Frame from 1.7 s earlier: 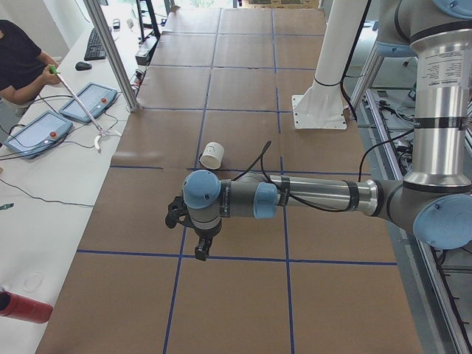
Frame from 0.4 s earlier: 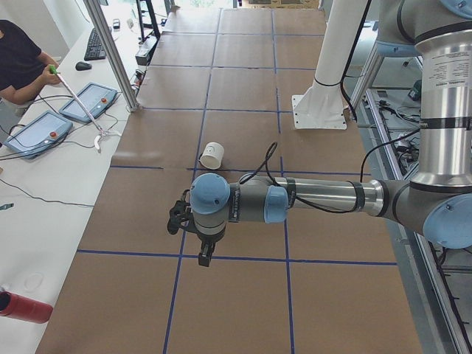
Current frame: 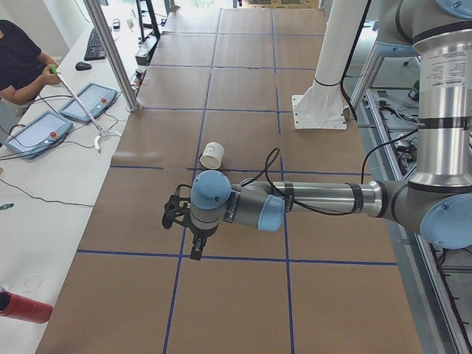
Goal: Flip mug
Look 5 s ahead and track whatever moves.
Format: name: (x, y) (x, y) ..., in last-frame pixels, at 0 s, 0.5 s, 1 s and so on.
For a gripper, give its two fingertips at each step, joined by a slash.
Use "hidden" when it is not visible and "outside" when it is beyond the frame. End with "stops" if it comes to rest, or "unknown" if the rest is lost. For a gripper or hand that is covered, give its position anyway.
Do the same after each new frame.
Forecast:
robot's left gripper: (197, 251)/(204, 225) (198, 224)/(199, 200) (194, 204)/(193, 181) (191, 192)/(188, 170) (192, 178)/(188, 157) (197, 170)/(193, 150) (200, 174)/(199, 154) (202, 171)/(204, 151) (198, 160)/(197, 141) (204, 158)/(203, 140) (207, 160)/(206, 142)

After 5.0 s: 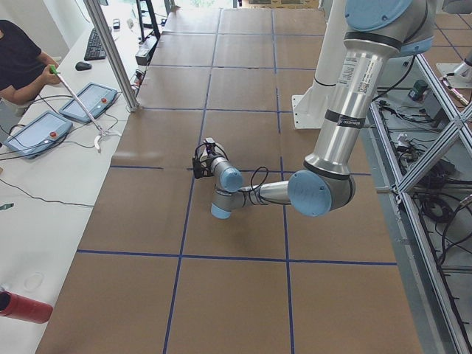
white mug with black handle: (210, 150) (211, 153) (211, 153) (210, 147) (208, 134) (205, 120) (205, 110) (209, 105) (216, 106) (219, 106) (220, 104)
robot's left gripper: (207, 160)/(206, 142) (209, 159)/(208, 142) (210, 154)/(209, 147) (209, 144)/(209, 142) (203, 132)/(203, 131) (194, 118)/(194, 116) (196, 103)/(195, 102) (207, 98)/(207, 97) (215, 101)/(214, 101) stops

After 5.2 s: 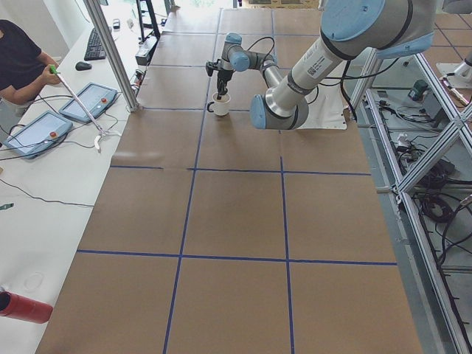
robot's left gripper: (219, 100)/(219, 100) (220, 100)/(219, 99) (220, 100)/(218, 94) (210, 94)/(208, 84) (194, 101)/(195, 88) (183, 134)/(190, 119) (180, 207)/(192, 186) (189, 260)/(200, 233) (198, 270)/(207, 242) (198, 262)/(204, 234) (198, 260)/(204, 232)

